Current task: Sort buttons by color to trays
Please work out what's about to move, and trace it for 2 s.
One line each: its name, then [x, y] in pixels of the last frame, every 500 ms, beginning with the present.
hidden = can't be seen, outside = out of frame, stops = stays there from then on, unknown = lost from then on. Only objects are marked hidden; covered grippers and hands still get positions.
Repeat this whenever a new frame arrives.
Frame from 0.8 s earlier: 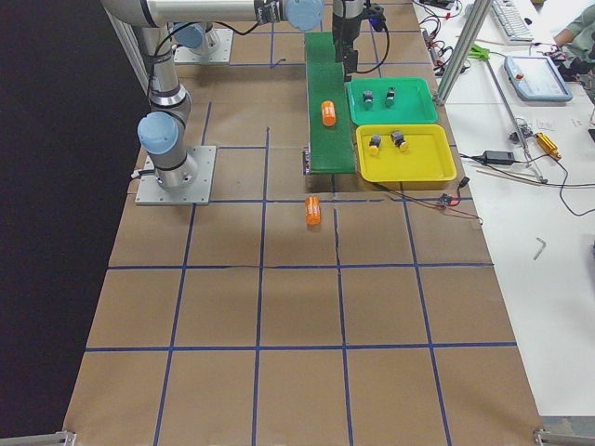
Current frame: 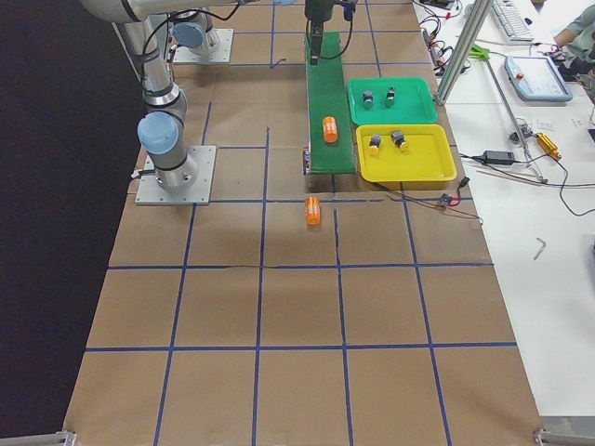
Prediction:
orange cylinder: [330, 129] [331, 140] [332, 155] [334, 180] [336, 205]

